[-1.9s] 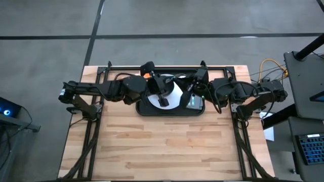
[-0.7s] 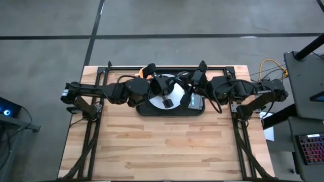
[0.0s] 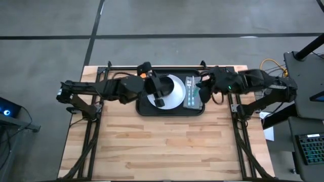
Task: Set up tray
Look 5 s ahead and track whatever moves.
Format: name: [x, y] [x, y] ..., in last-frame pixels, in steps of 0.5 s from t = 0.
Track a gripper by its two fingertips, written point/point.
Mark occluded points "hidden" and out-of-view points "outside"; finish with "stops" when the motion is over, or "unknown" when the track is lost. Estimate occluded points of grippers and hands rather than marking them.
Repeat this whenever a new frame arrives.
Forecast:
robot's left gripper: [168, 74]/[171, 81] [157, 72]/[159, 80] [149, 72]/[151, 81] [149, 74]/[152, 82] [149, 74]/[152, 83] [149, 74]/[152, 83] [149, 74]/[152, 83] [135, 73]/[138, 80] [122, 83]/[123, 89] [116, 87]/[116, 93] [115, 92]/[114, 98]
robot's right gripper: [196, 84]/[197, 83] [193, 86]/[193, 86] [195, 94]/[195, 94] [194, 91]/[194, 91] [196, 94]/[196, 94] [196, 94]/[197, 94] [195, 91]/[196, 91] [190, 91]/[190, 91] [204, 93]/[204, 93] [210, 104]/[209, 104] [216, 119]/[216, 119]

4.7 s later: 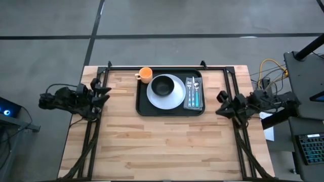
robot's left gripper: [116, 91]/[115, 97] [115, 93]/[114, 98] [116, 97]/[115, 103] [119, 102]/[117, 108] [121, 108]/[119, 114] [124, 112]/[122, 118] [127, 118]/[125, 123] stops
robot's right gripper: [215, 112]/[214, 111] [216, 122]/[216, 122] [219, 124]/[219, 123] [219, 126]/[219, 126] [219, 127]/[218, 126] [216, 128]/[216, 128] [215, 129]/[215, 129] [216, 134]/[216, 133] [214, 132]/[214, 132] [210, 123]/[210, 123] [210, 123]/[210, 123]

